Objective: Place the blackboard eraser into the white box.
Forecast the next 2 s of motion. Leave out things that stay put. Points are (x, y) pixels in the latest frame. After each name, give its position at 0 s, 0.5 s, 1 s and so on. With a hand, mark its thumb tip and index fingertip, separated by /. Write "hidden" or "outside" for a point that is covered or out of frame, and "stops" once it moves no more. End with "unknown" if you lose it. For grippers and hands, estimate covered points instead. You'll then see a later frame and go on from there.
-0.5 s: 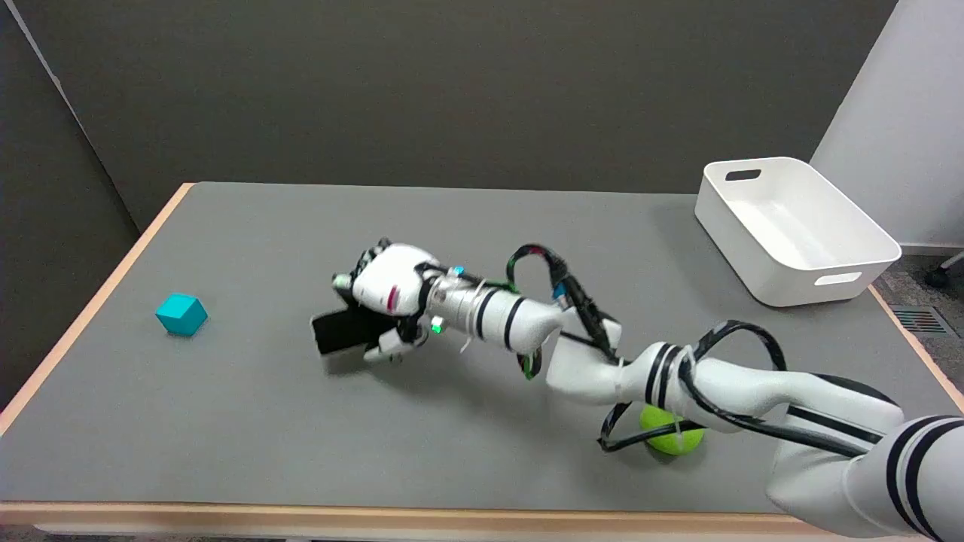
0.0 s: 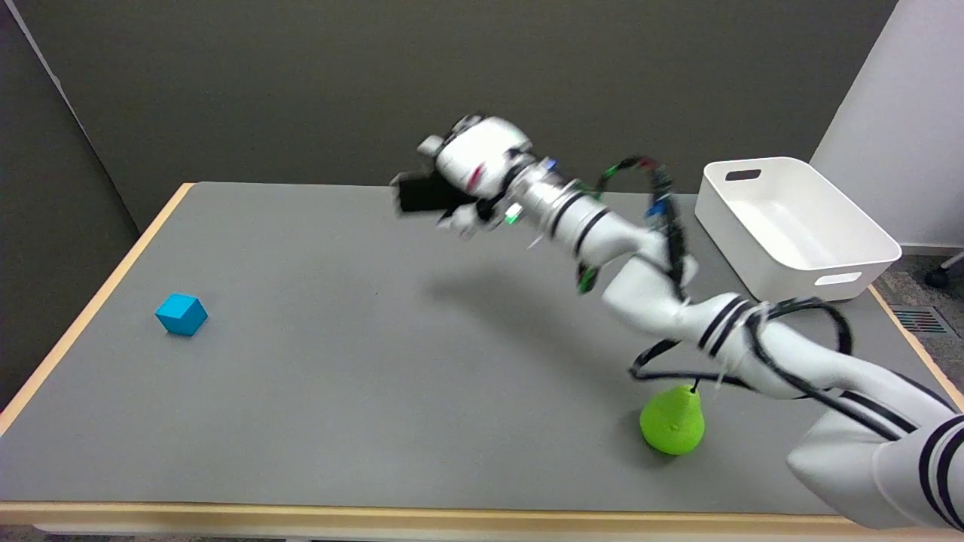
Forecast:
black blackboard eraser: (434, 191) (624, 105) (771, 170) (806, 216) (796, 246)
robot hand: (440, 226)/(426, 161) (616, 137)/(633, 77) (765, 196)/(789, 146) (799, 216)/(832, 160) (784, 165)/(835, 80)

